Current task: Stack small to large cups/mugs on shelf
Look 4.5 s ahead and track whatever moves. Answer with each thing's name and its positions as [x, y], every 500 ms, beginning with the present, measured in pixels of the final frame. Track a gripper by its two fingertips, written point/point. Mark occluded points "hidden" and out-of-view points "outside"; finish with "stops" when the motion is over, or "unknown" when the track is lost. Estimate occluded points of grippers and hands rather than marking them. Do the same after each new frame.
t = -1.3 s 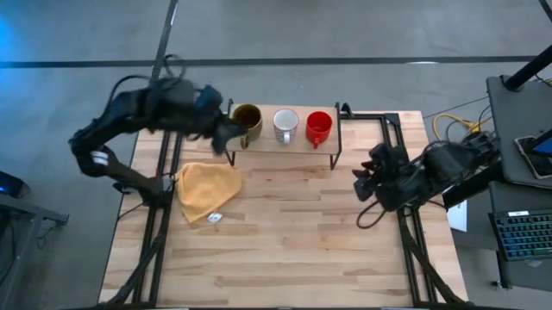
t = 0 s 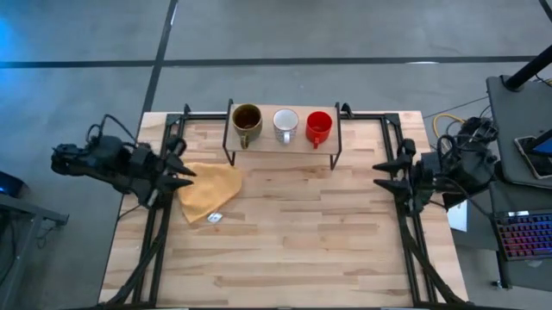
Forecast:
robot's left gripper: [202, 174]/[201, 179] [190, 165]/[189, 170] [197, 169]/[197, 173] [211, 179]/[211, 182] [217, 186]/[217, 189] stops
robot's right gripper: [373, 181]/[372, 169] [367, 165]/[369, 155] [358, 157]/[360, 149] [351, 166]/[354, 158] [346, 172]/[350, 163] [342, 195]/[342, 188] stops

